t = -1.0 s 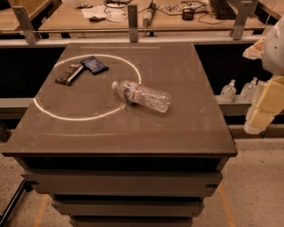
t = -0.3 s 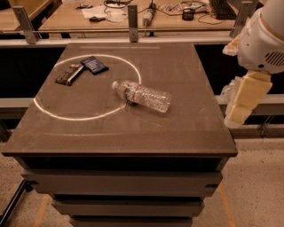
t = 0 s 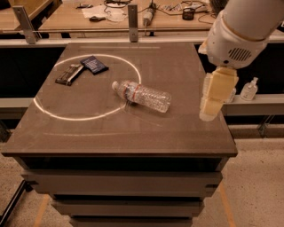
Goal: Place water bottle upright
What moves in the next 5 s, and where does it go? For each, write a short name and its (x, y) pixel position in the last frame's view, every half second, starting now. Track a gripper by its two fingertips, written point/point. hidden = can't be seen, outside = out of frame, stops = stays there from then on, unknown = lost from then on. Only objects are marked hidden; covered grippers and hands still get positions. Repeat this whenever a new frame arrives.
clear plastic water bottle: (143, 96) (143, 96) (143, 96) (143, 96) (143, 96) (144, 95) (148, 90) (159, 78) (167, 74) (167, 69) (166, 66)
robot gripper: (206, 117)/(200, 51) (172, 111)/(171, 52) (147, 107)/(150, 55) (130, 107)/(136, 60) (124, 108)/(130, 74) (123, 106)/(127, 84) (127, 96)/(130, 82) (136, 80)/(140, 66) (143, 70)/(147, 56) (149, 61)/(153, 48) (154, 55)/(158, 43)

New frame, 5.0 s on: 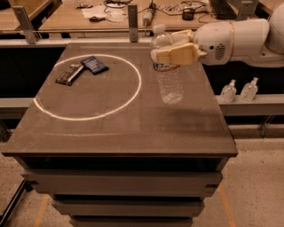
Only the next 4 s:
clear plastic water bottle: (166, 66) (169, 71) (172, 81) (173, 89) (174, 90) (174, 89) (175, 89) (177, 88) (179, 88)
robot gripper: (154, 55)/(158, 43) (159, 64)/(162, 51) (162, 76)/(165, 63) (163, 85)/(166, 71) (165, 87)/(168, 73) (167, 98)/(171, 70) (176, 115)/(181, 59) (192, 117)/(196, 63) (208, 120)/(210, 67)

